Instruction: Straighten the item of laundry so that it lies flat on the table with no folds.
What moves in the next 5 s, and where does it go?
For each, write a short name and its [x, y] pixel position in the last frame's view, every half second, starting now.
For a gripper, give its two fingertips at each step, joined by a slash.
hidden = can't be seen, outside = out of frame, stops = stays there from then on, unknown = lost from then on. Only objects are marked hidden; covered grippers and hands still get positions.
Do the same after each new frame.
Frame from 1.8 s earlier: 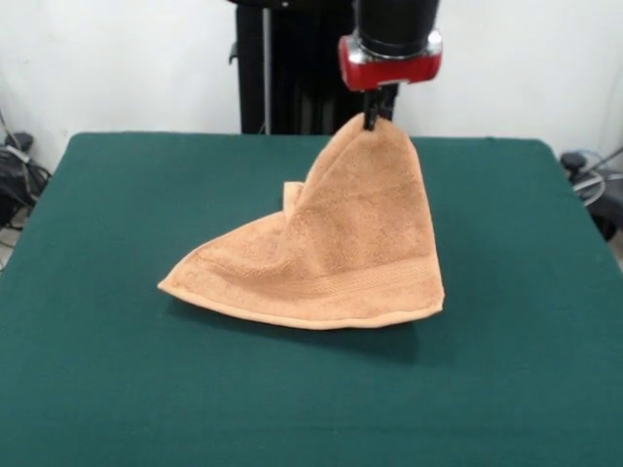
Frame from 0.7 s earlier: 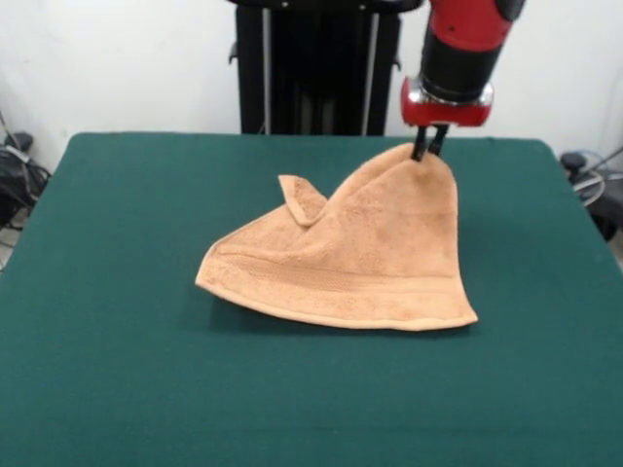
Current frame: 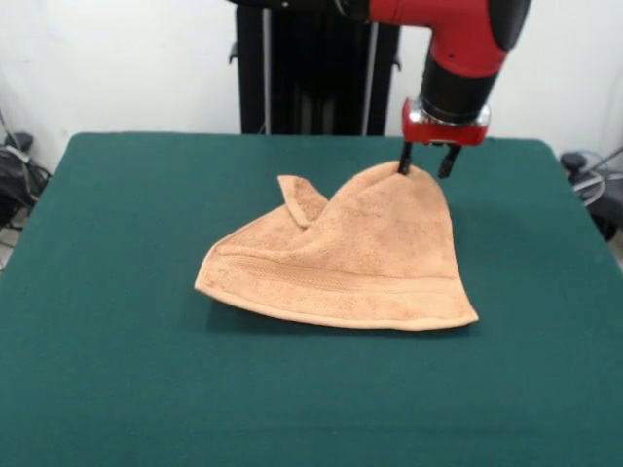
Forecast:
gripper: [438, 177]/[410, 176] [441, 180]/[412, 178] [442, 169]/[412, 168] [449, 73]/[417, 69] [438, 63]/[402, 59] [401, 152]/[365, 146] [395, 175]/[360, 169] [387, 177]/[351, 170] [359, 203]/[322, 196] [356, 216]/[320, 209] [369, 240]/[332, 234]

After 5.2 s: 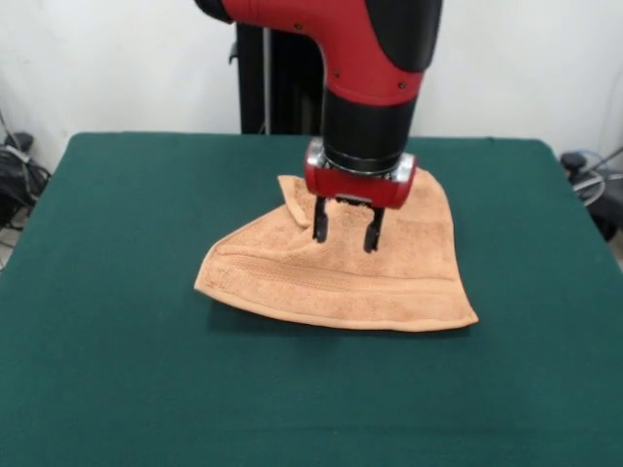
gripper: [366, 248]/[329, 241] [348, 259]/[312, 252] [343, 282]/[307, 277] [341, 303]/[306, 297] [342, 305]/[307, 300] [342, 306]/[307, 301] [325, 305]/[325, 305] stops

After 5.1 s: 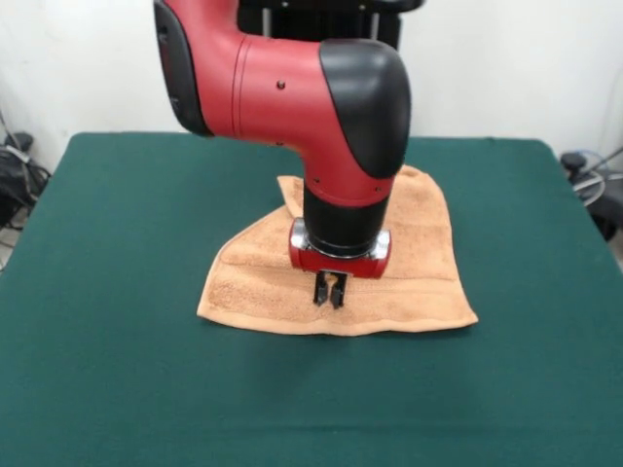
orange towel: [348, 260] [347, 261] [346, 263] [346, 264] [346, 265] [346, 266] [346, 267] [347, 271] [348, 278] stops

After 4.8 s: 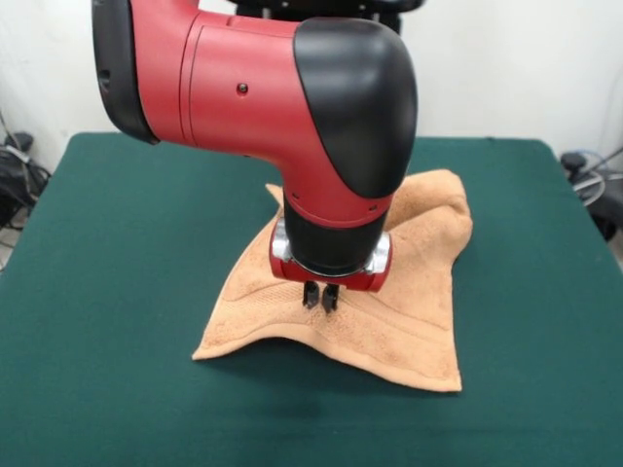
orange towel: [348, 279] [346, 283] [342, 294] [341, 299] [341, 305] [340, 319] stops
gripper: [319, 310]/[319, 310] [318, 304]/[318, 304] [316, 294]/[316, 294] [314, 299]/[314, 299] [326, 301]/[310, 299] [354, 306]/[310, 302] [363, 307]/[319, 303] [395, 251]/[351, 248] [433, 202]/[388, 200] [433, 223]/[388, 222] [430, 237]/[387, 235]

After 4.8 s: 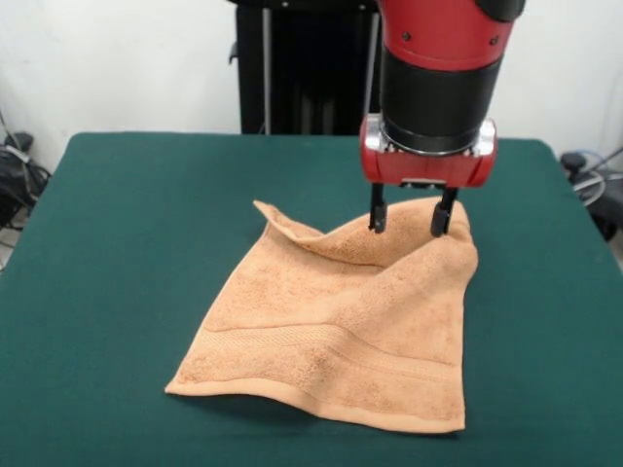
gripper: [431, 232]/[386, 230] [431, 234]/[388, 233] [430, 222]/[392, 222] [431, 219]/[395, 218] [444, 224]/[408, 224] [454, 250]/[420, 251] [450, 256]/[417, 257] [447, 244]/[414, 244] [444, 240]/[411, 240] [439, 241]/[407, 241] [438, 244]/[406, 245]

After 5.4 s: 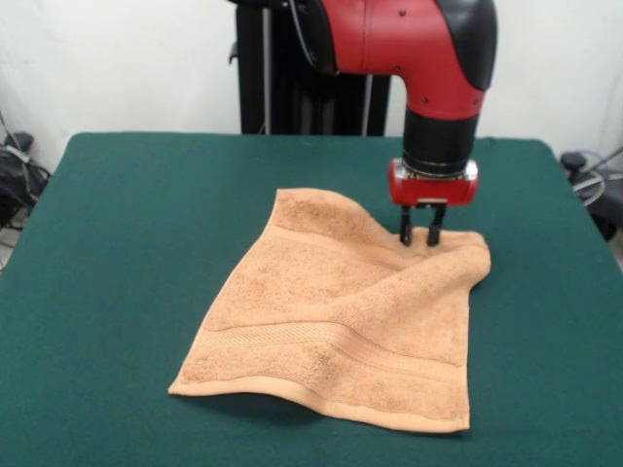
orange towel: [341, 315] [341, 315] [341, 315] [342, 313] [349, 306] [364, 294] [368, 286] stops
gripper: [431, 247]/[411, 247] [421, 247]/[421, 247] [421, 247]/[421, 247] [422, 244]/[422, 244] [421, 223]/[421, 223] [416, 198]/[416, 198] [414, 188]/[414, 188] [428, 180]/[399, 180] [431, 159]/[401, 158] [442, 72]/[410, 71] [458, 94]/[423, 94]

